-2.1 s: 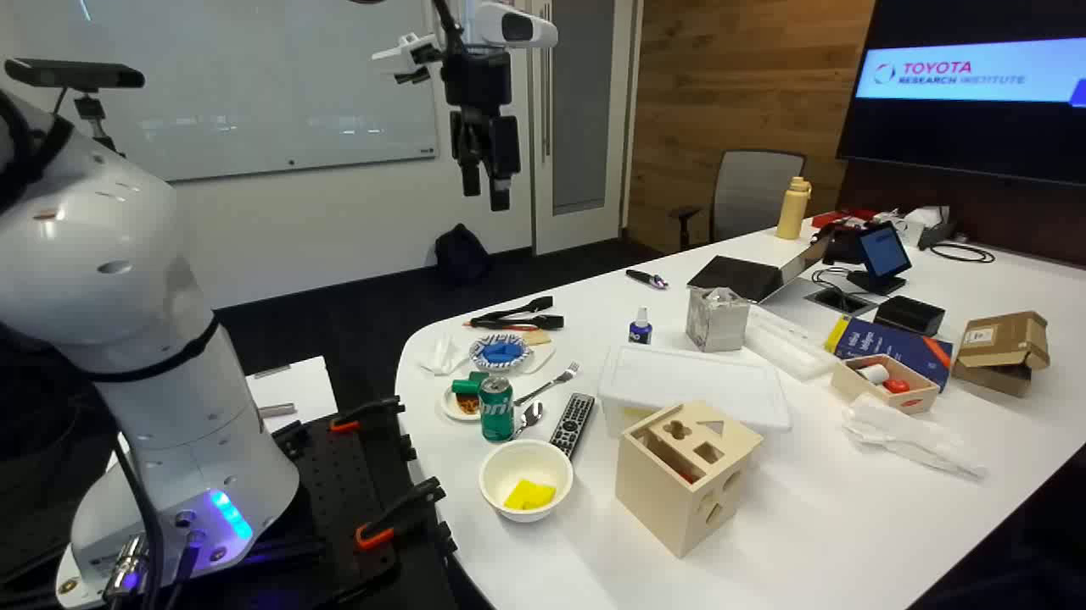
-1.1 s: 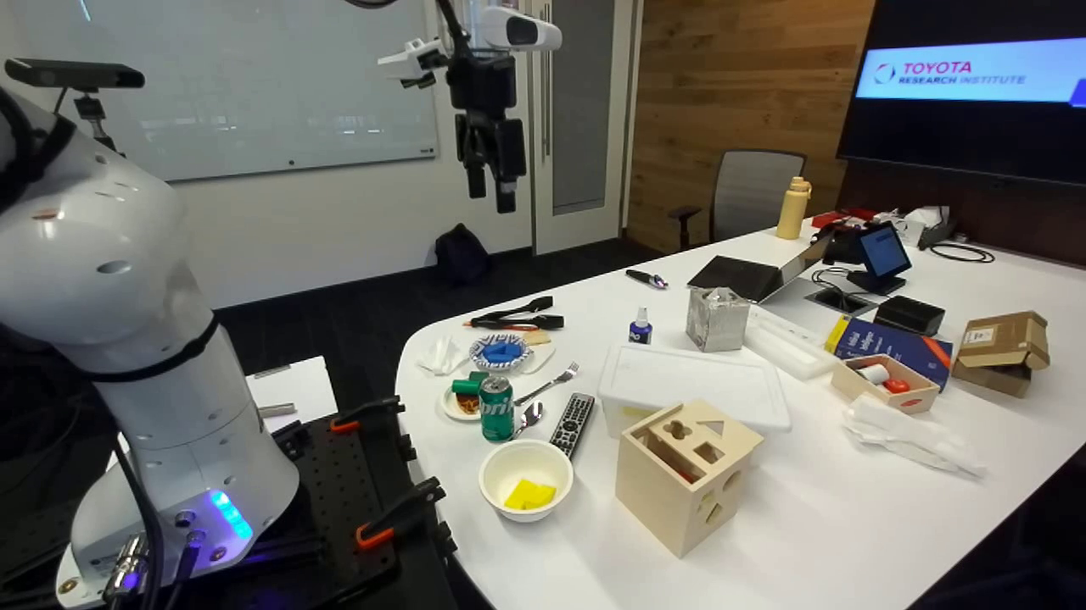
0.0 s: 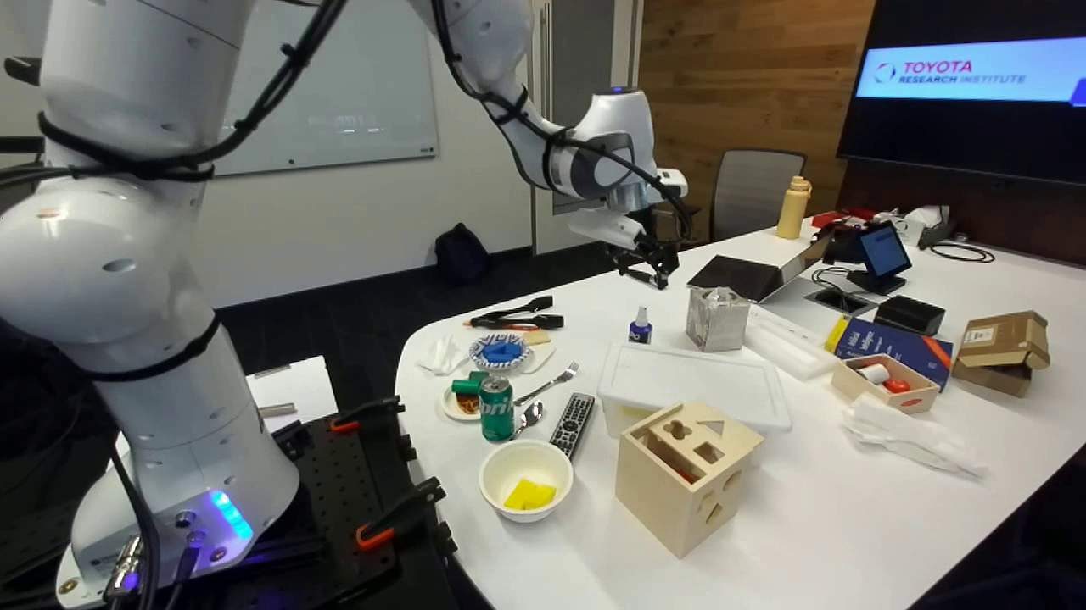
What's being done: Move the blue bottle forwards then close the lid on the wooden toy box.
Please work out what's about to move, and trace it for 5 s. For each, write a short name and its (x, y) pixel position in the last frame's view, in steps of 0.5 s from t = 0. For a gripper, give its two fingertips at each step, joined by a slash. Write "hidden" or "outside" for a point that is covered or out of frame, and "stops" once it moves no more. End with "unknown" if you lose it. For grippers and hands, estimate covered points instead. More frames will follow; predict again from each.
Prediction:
blue spray bottle: (640, 341) (640, 341) (639, 341) (634, 341) (632, 342) (631, 342) (630, 341) (619, 335) (605, 327) (593, 329) (585, 349)
gripper: (662, 286)/(625, 274) (672, 318)/(638, 304) (672, 326)/(644, 314) (656, 328)/(642, 322) (654, 334)/(624, 319) (645, 334)/(627, 325) (643, 331)/(628, 323) (635, 320)/(621, 312) (621, 303)/(607, 296) (600, 312)/(587, 304) (594, 332)/(582, 323)

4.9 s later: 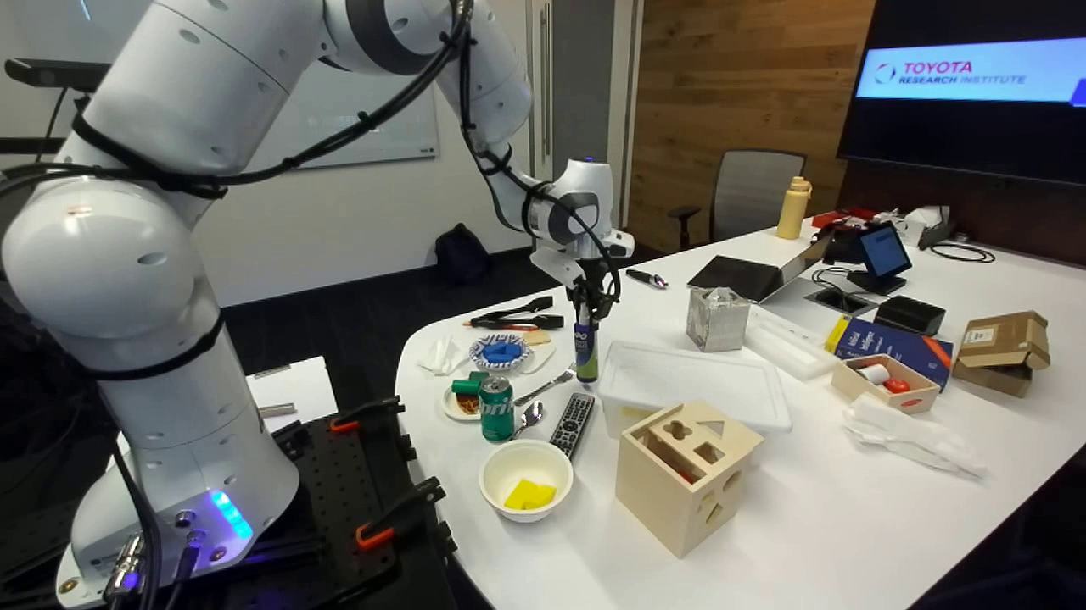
wooden shape sorter box: (685, 478) (685, 478) (685, 478) (685, 478) (685, 478) (685, 478) (685, 478) (685, 478) (684, 480) (676, 487) (661, 497)
wooden lid with shape cutouts: (699, 437) (699, 437) (699, 437) (699, 437) (699, 437) (699, 437) (700, 437) (701, 437) (699, 438) (691, 444) (678, 453)
gripper: (594, 329)/(582, 321) (593, 339)/(580, 329) (604, 339)/(580, 320) (667, 312)/(642, 297) (747, 361)/(721, 342) (730, 418)/(709, 390) (720, 448)/(702, 419) (712, 462)/(697, 430) (701, 466)/(690, 435) (689, 474)/(682, 443) (666, 489)/(664, 457)

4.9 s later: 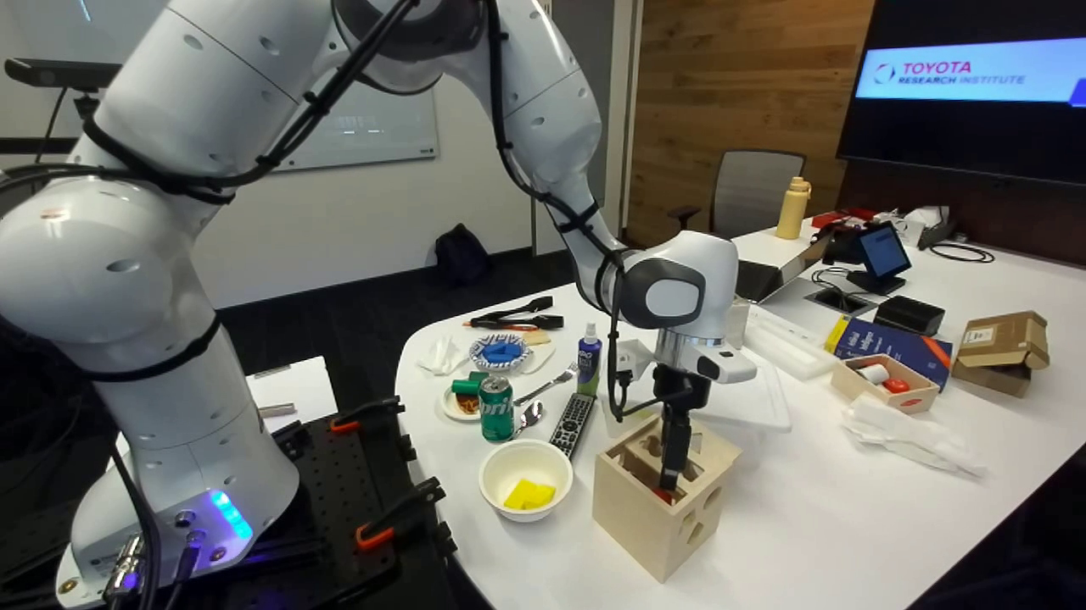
wooden shape sorter box: (663, 496) (649, 500) (644, 499) (643, 497) (643, 496) (643, 496) (643, 496) (642, 497) (639, 500) (630, 501) (624, 502)
wooden lid with shape cutouts: (680, 452) (664, 454) (659, 453) (657, 451) (657, 451) (657, 451) (656, 451) (653, 455) (645, 464) (636, 465) (630, 466)
gripper: (670, 487)/(666, 456) (646, 493)/(648, 461) (626, 476)/(635, 448) (609, 465)/(623, 441) (610, 472)/(627, 448) (612, 476)/(628, 451) (608, 482)/(624, 457) (603, 487)/(621, 462) (588, 500)/(610, 476) (574, 502)/(599, 478) (567, 499)/(594, 475)

